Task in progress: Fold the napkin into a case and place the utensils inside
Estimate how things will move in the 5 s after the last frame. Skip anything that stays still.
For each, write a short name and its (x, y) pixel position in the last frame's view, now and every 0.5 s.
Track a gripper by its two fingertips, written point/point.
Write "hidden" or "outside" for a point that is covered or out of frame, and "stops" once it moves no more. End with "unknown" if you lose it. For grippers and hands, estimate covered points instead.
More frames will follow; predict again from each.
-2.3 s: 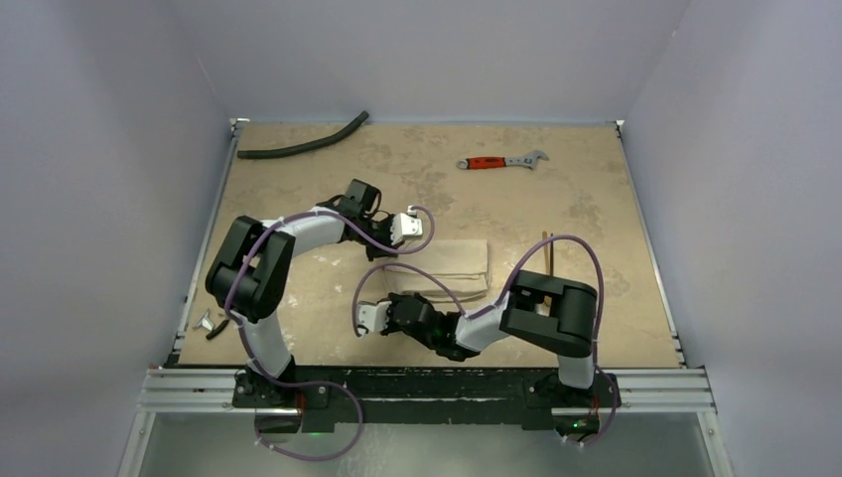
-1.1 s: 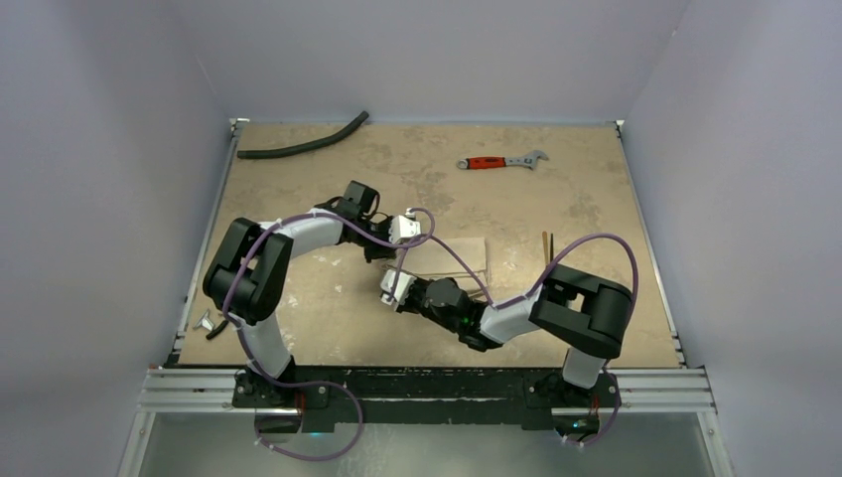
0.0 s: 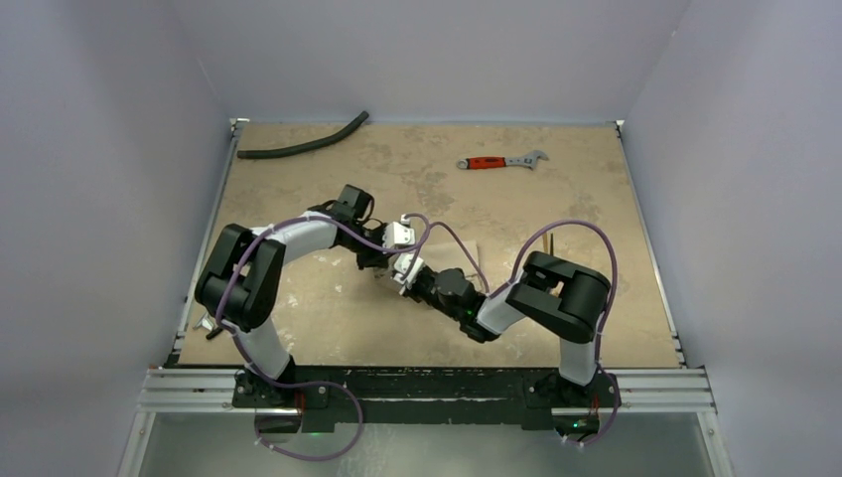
left gripper: (371, 270)/(376, 265) (372, 275)/(379, 271) (374, 279)/(381, 275) (376, 286)/(383, 282) (369, 294)/(375, 290) (364, 296)/(370, 292) stops
right gripper: (400, 290)/(404, 286) (401, 289)/(405, 285) (399, 290)/(403, 286) (397, 293)/(401, 287) (400, 294)/(403, 288) (400, 295)/(403, 288) (400, 298)/(402, 284) (401, 306)/(408, 277) (397, 308)/(411, 273) (393, 304)/(407, 274) (393, 300)/(404, 277)

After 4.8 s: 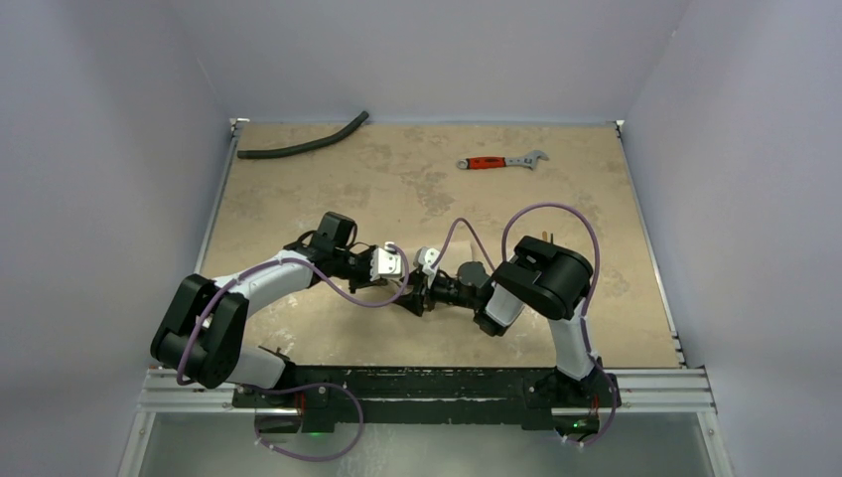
left gripper: (364, 290)/(370, 286) (364, 290)/(369, 286) (363, 290)/(369, 286) (361, 287)/(366, 283) (362, 280)/(368, 276) (367, 270)/(373, 266) (367, 268)/(379, 261) (366, 266)/(386, 256) (367, 275)/(387, 265) (367, 280)/(384, 270) (365, 277)/(377, 271)
right gripper: (393, 303)/(407, 275) (392, 297)/(401, 279) (391, 290)/(396, 283) (391, 289)/(395, 284) (387, 290)/(391, 285) (380, 290)/(384, 286) stops

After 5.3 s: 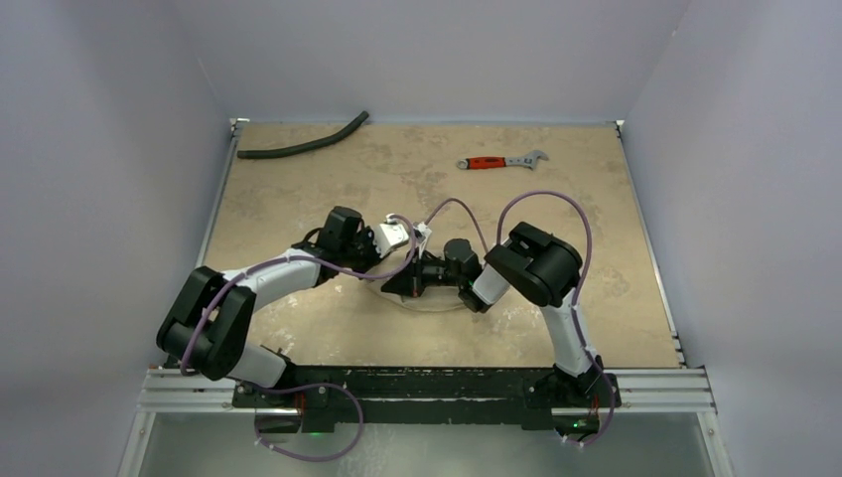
right gripper: (380, 290)/(384, 286) (382, 285)/(385, 281) (384, 278)/(388, 274) (382, 276)/(386, 272) (383, 272)/(387, 268) (385, 267)/(389, 263) (385, 266)/(389, 262) (385, 267)/(389, 263) stops

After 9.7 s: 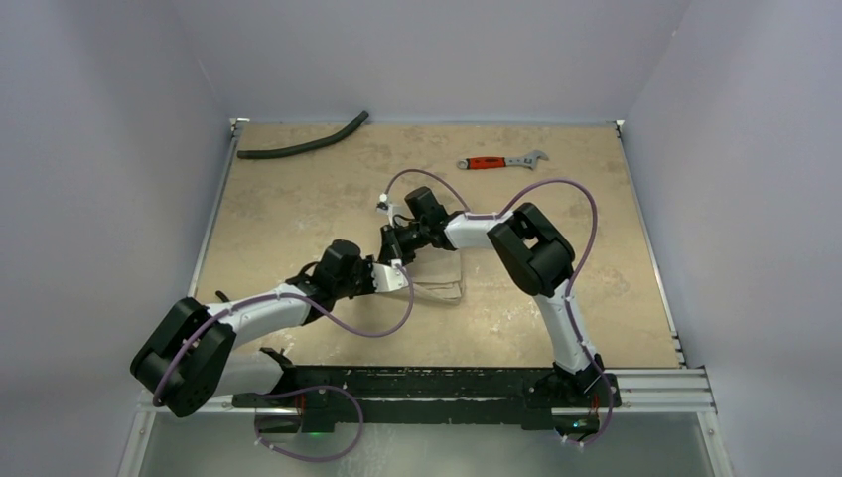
beige cloth napkin: (417, 274) (420, 274) (420, 277) (418, 276) (412, 270) (405, 265) (403, 263) (394, 260) (382, 257) (375, 256) (371, 256)
left gripper: (363, 295)/(368, 290) (368, 298)/(375, 283) (370, 295)/(377, 278) (369, 289)/(377, 274) (365, 281)/(371, 271) (361, 273)/(366, 268) (357, 272)/(362, 267) (349, 271)/(354, 266) (337, 271)/(343, 266) (327, 274)/(332, 269) (318, 277)/(324, 272)
right gripper: (379, 264)/(383, 261) (378, 271)/(382, 269) (408, 266)/(412, 263) (429, 266)/(434, 260) (437, 274)/(444, 261) (444, 283)/(454, 262) (433, 301)/(438, 257) (424, 299)/(427, 266) (419, 286)/(421, 278) (415, 269)/(419, 264) (411, 266)/(415, 262)

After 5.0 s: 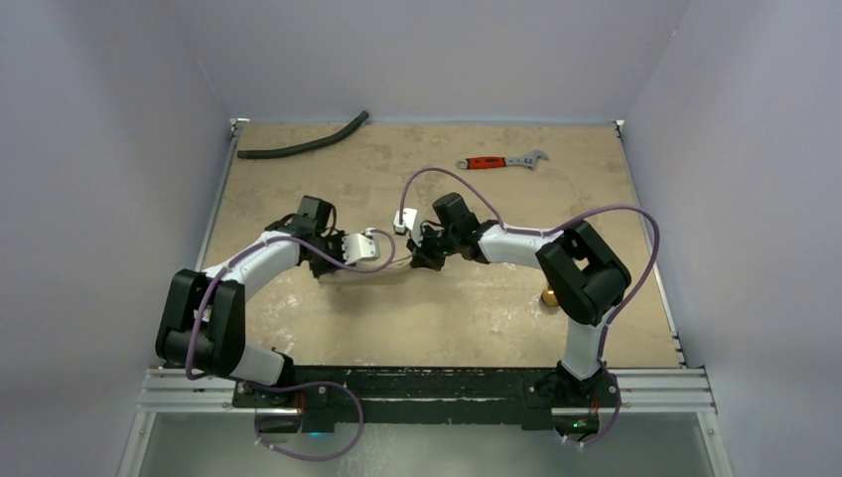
left gripper: (317, 277)/(324, 273) (320, 273)/(342, 268) (340, 238)/(360, 234) (360, 235)/(377, 235) (369, 238)/(384, 237) (366, 240)/(382, 238) (369, 238)/(386, 238) (376, 246)/(393, 246) stops

